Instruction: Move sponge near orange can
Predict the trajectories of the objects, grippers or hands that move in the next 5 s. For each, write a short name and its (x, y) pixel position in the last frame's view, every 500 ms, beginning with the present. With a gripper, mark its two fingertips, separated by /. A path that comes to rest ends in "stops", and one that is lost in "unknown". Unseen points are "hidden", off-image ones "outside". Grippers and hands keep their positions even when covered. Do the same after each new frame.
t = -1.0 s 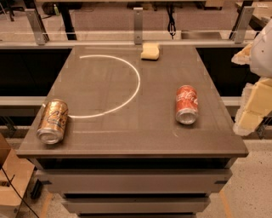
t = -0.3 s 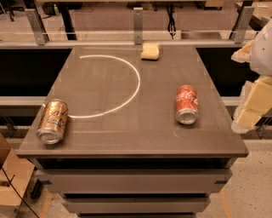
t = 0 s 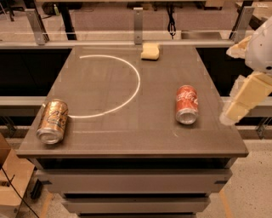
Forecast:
robot gripper: (224, 120)/(227, 52) (201, 98)/(214, 38) (196, 96)/(211, 38) (178, 83)/(199, 34) (165, 68)/(191, 29) (160, 64)/(188, 32) (159, 64)/(187, 33) (154, 64)/(185, 36) (151, 63)/(182, 40) (149, 63)/(179, 40) (145, 64)/(173, 42)

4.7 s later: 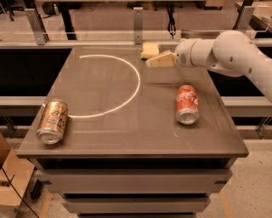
yellow sponge: (150, 51) (150, 51) (150, 51) (150, 51) (150, 51) (150, 51) (150, 51) (148, 43) (144, 34) (137, 33) (126, 42)
robot gripper: (148, 63)/(177, 41) (144, 64)/(171, 43) (141, 62)/(164, 44) (139, 59)/(159, 44) (137, 59)/(155, 43) (139, 58)/(152, 45) (142, 57)/(149, 46) (143, 48)/(149, 39) (142, 41)/(147, 30) (137, 42)/(142, 27) (128, 51)/(131, 36)

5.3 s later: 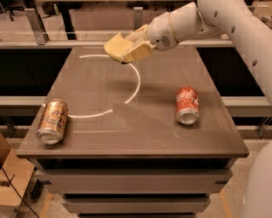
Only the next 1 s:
yellow sponge: (119, 48) (106, 69) (94, 91)
robot gripper: (122, 58)/(124, 41) (112, 78)/(110, 61) (101, 98)/(97, 81)

